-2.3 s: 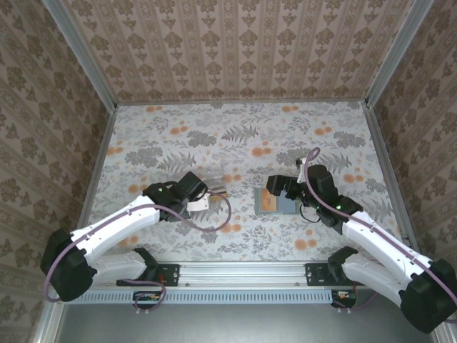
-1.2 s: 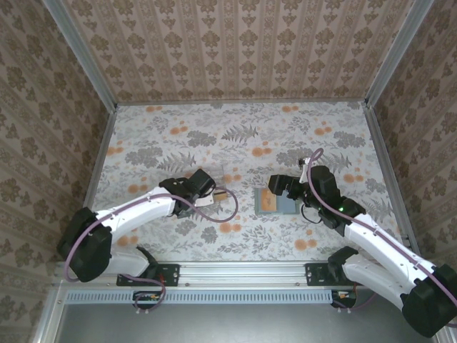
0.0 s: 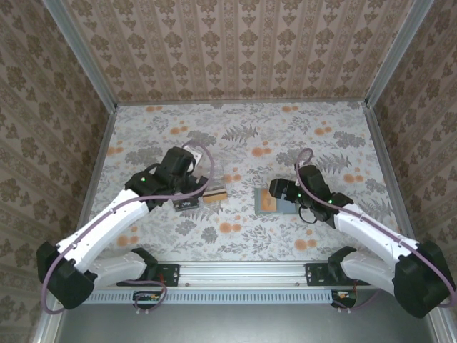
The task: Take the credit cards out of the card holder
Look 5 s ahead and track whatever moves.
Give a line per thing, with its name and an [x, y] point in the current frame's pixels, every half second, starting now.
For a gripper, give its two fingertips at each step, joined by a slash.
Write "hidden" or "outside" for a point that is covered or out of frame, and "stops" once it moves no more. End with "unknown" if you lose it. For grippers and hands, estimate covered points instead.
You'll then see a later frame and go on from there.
robot's left gripper: [176, 168]/[201, 180] [196, 176]/[218, 180] [237, 193]/[241, 193] [255, 197]/[255, 197] [259, 200]/[259, 200] stops
robot's right gripper: [274, 185]/[294, 189] [281, 198]/[287, 199] [288, 200]/[294, 202] [280, 195]/[283, 196] [274, 198]/[276, 199] [275, 198]/[278, 199] [276, 199]/[280, 200] [275, 198]/[278, 200] [275, 199]/[278, 200] [279, 200]/[279, 200] [278, 200]/[282, 201]

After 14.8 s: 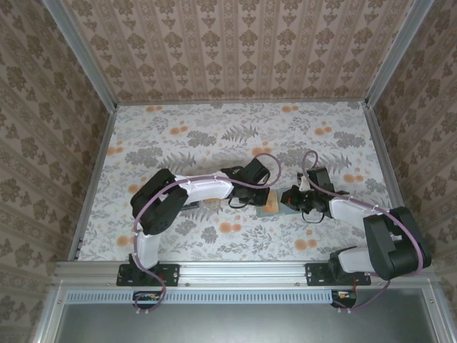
robot's left gripper: [263, 202]/[263, 202] [260, 202]/[263, 203] [259, 206]/[261, 207] [259, 208]/[259, 208] [259, 208]/[259, 208] [258, 208]/[258, 208] [257, 208]/[257, 208] stops

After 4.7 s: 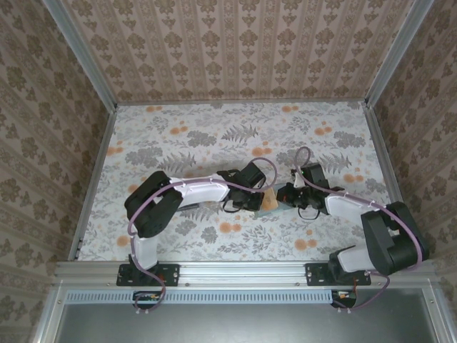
gold credit card: [268, 200] [271, 198] [272, 199] [272, 199] [272, 199] [274, 199] [284, 196] [289, 194] [259, 188] [224, 188] hidden
robot's left gripper: [255, 207]/[256, 207] [254, 207]/[254, 207] [249, 205]/[251, 206] [263, 197]/[265, 197] [262, 202]/[262, 202] [262, 202]/[262, 202] [263, 202]/[263, 202] [257, 194]/[268, 197] [207, 173]/[233, 176] [149, 184]/[175, 180] [145, 190]/[171, 185]
robot's right gripper: [276, 197]/[276, 197] [280, 197]/[280, 197] [280, 198]/[280, 199] [279, 201]/[280, 201] [278, 200]/[280, 201] [277, 200]/[277, 200] [290, 195]/[290, 195] [295, 193]/[295, 193] [266, 182]/[267, 182] [229, 187]/[229, 187] [215, 196]/[215, 196]

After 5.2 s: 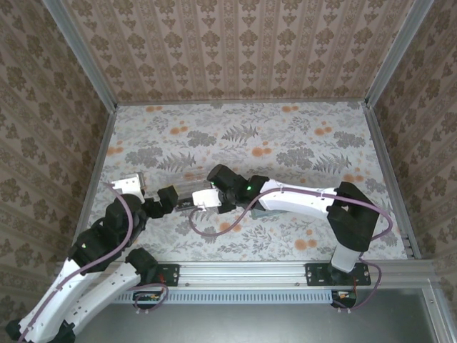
teal card holder: [271, 201] [271, 201] [271, 201] [271, 201] [271, 201] [271, 201] [271, 201] [271, 201] [268, 202] [262, 207] [262, 207]
robot's left gripper: [144, 191]/[170, 187] [143, 191]/[170, 187] [143, 192]/[170, 187] [143, 191]/[170, 187] [149, 191]/[176, 188] [172, 190]/[197, 189] [199, 193]/[223, 194] [218, 194]/[240, 195] [230, 192]/[252, 193] [238, 197]/[256, 198] [243, 204]/[260, 204]
robot's right gripper: [213, 197]/[213, 196] [215, 196]/[215, 196] [215, 197]/[215, 196] [213, 191]/[213, 186] [215, 181]/[216, 175] [259, 163]/[270, 159] [281, 181]/[291, 182] [287, 194]/[294, 195] [283, 196]/[289, 198] [279, 202]/[284, 204] [279, 203]/[285, 205]

